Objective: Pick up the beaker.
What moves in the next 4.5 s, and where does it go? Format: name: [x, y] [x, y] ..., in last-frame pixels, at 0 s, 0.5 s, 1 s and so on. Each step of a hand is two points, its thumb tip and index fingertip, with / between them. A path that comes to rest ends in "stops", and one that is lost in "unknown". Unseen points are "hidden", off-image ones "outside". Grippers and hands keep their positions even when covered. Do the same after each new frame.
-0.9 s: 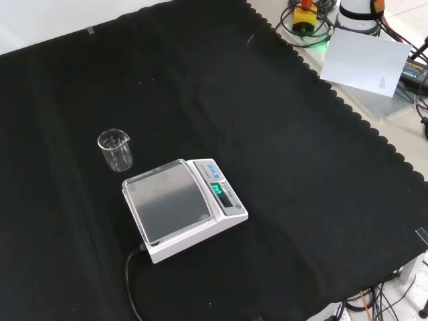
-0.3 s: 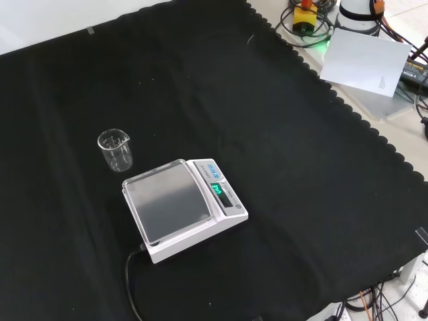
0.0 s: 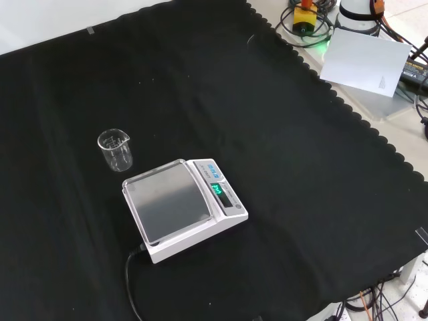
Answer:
clear glass beaker: [116, 150] [116, 150] [116, 150] [116, 150] [116, 150] [116, 150] [116, 150] [116, 150] [120, 148] [123, 146]
white robot hand: outside outside [203, 13]/[135, 3] [175, 40]/[108, 14] [151, 69]/[84, 53] [137, 109]/[69, 101] [140, 126]/[74, 124] [143, 142]/[81, 145] [143, 146]/[95, 152] [144, 150]/[108, 159]

